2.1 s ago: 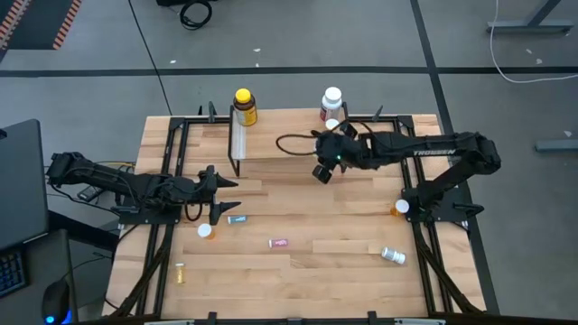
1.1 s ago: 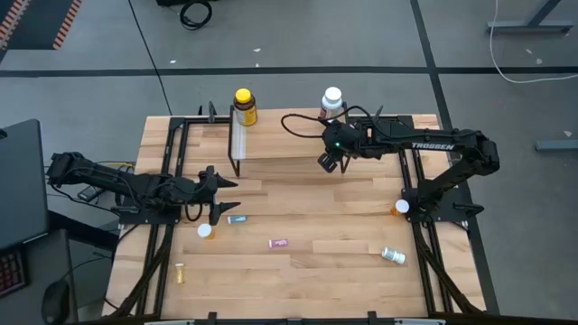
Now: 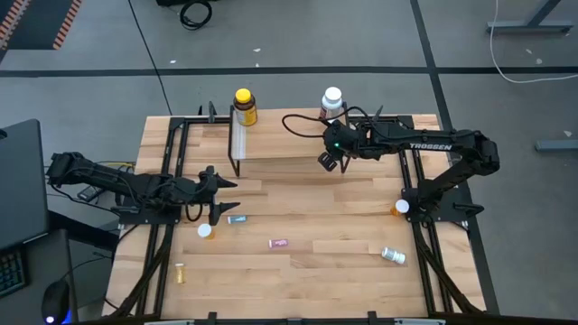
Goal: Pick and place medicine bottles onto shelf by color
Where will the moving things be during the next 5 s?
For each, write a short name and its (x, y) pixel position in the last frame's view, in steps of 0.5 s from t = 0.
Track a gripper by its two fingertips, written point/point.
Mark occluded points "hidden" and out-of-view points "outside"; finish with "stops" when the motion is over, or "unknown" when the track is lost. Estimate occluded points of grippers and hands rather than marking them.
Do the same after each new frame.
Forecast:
robot's right gripper: (328, 145)/(333, 140) (327, 146)/(334, 140) (327, 146)/(334, 139) (327, 144)/(335, 136) (314, 168)/(321, 158) (298, 202)/(302, 187) (286, 232)/(286, 217) (279, 249)/(278, 235) (274, 250)/(273, 235) (274, 247)/(271, 232) (284, 239)/(283, 224)

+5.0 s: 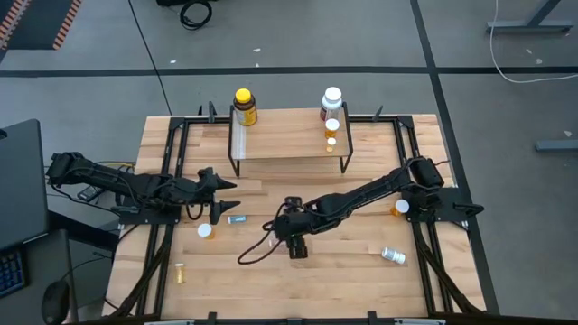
robot's right gripper: (284, 239)/(283, 224) (339, 215)/(342, 201) (366, 203)/(375, 188) (378, 208)/(393, 199) (378, 210)/(396, 205) (386, 217)/(405, 217) (388, 214)/(407, 213) (393, 210)/(411, 209) (391, 207)/(409, 206) (377, 201)/(395, 199) (357, 204)/(373, 199)

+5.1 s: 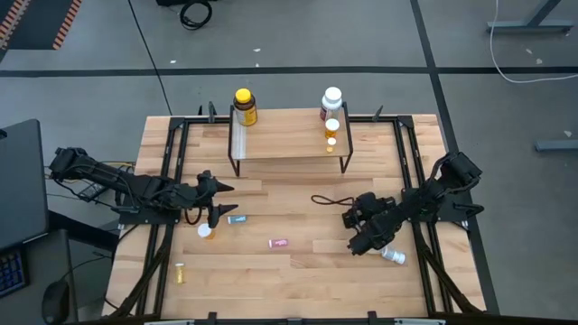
orange pill bottle: hidden hidden hidden (329, 215) (329, 216) (328, 215) (326, 216) (320, 208) (314, 201) (306, 183) (302, 147)
robot's right gripper: (352, 205)/(368, 199) (320, 211)/(332, 201) (300, 211)/(309, 197) (318, 216)/(329, 202) (322, 220)/(332, 206) (321, 220)/(330, 206) (321, 222)/(328, 211) (318, 219)/(325, 208) (309, 214)/(315, 204) (295, 188)/(301, 176) (295, 142)/(304, 132)

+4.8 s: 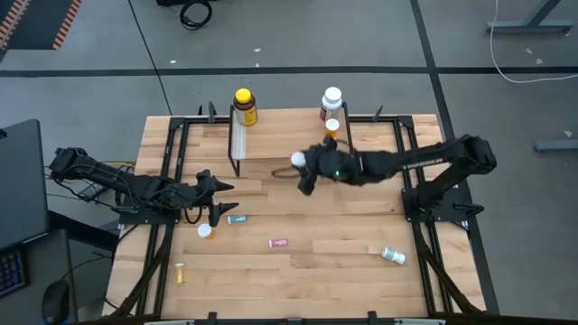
orange pill bottle: (299, 162) (307, 124) (308, 118) (303, 118) (301, 118) (301, 120) stops
robot's left gripper: (234, 188)/(239, 204) (236, 186)/(240, 203) (236, 188)/(239, 205) (236, 188)/(239, 205) (236, 189)/(239, 205) (236, 189)/(239, 205) (236, 189)/(239, 206) (236, 190)/(239, 206) (235, 194)/(238, 211) (232, 207)/(233, 223) (229, 209)/(230, 225)
robot's right gripper: (292, 163)/(299, 151) (301, 124)/(310, 116) (302, 116)/(312, 108) (295, 117)/(304, 109) (295, 118)/(304, 110) (297, 119)/(306, 111) (295, 120)/(307, 111) (291, 128)/(303, 117) (284, 166)/(292, 151) (270, 217)/(274, 199) (264, 236)/(266, 218)

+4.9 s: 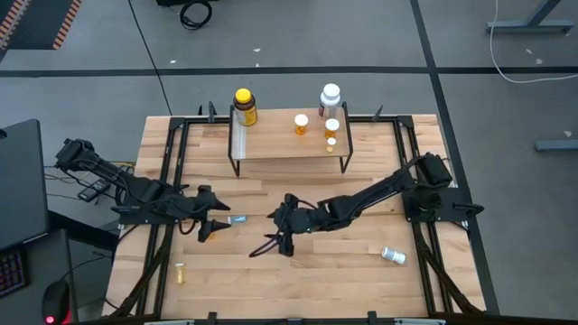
orange pill bottle: (207, 232) (207, 232) (207, 232) (207, 232) (207, 232) (207, 232) (207, 232) (206, 230) (210, 217) (212, 209) (213, 208)
white bottle cap: hidden hidden (204, 230) (204, 230) (204, 230) (204, 230) (204, 230) (203, 227) (209, 215) (210, 206) (211, 205)
robot's left gripper: (230, 210)/(231, 226) (228, 205)/(231, 219) (222, 221)/(224, 232) (228, 246)/(230, 257) (230, 261)/(234, 269) (215, 270)/(218, 279) (207, 242)/(214, 249) (196, 233)/(204, 238) (198, 217)/(207, 222) (193, 207)/(208, 214) (205, 205)/(220, 214)
robot's right gripper: (264, 236)/(267, 218) (261, 249)/(263, 231) (265, 252)/(268, 234) (262, 237)/(266, 219) (268, 244)/(271, 226) (263, 256)/(265, 238) (260, 254)/(263, 235) (259, 246)/(262, 228) stops

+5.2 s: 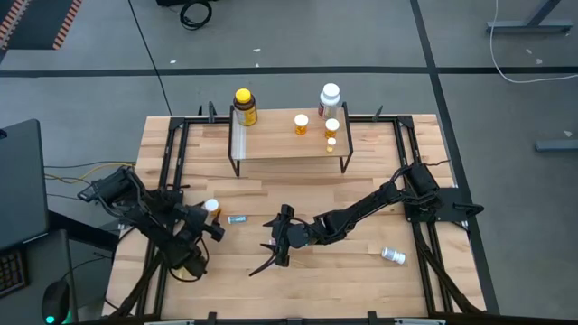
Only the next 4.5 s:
orange pill bottle: (213, 208) (213, 208) (215, 209) (215, 209) (222, 201) (232, 192) (241, 183) hidden hidden hidden
white bottle cap: (211, 205) (211, 205) (214, 206) (240, 189) (247, 184) (250, 183) stops
robot's left gripper: (204, 202)/(220, 211) (209, 199)/(224, 207) (213, 201)/(222, 206) (213, 200)/(223, 206) (215, 201)/(225, 206) (226, 189)/(236, 194) (238, 175)/(248, 181) (239, 146)/(250, 150) (242, 131)/(253, 134) (239, 128)/(250, 129)
robot's right gripper: (260, 244)/(263, 226) (262, 244)/(265, 226) (264, 244)/(267, 226) (267, 247)/(270, 229) (270, 248)/(272, 230) (275, 247)/(279, 228) (280, 253)/(285, 234) (284, 261)/(288, 241) stops

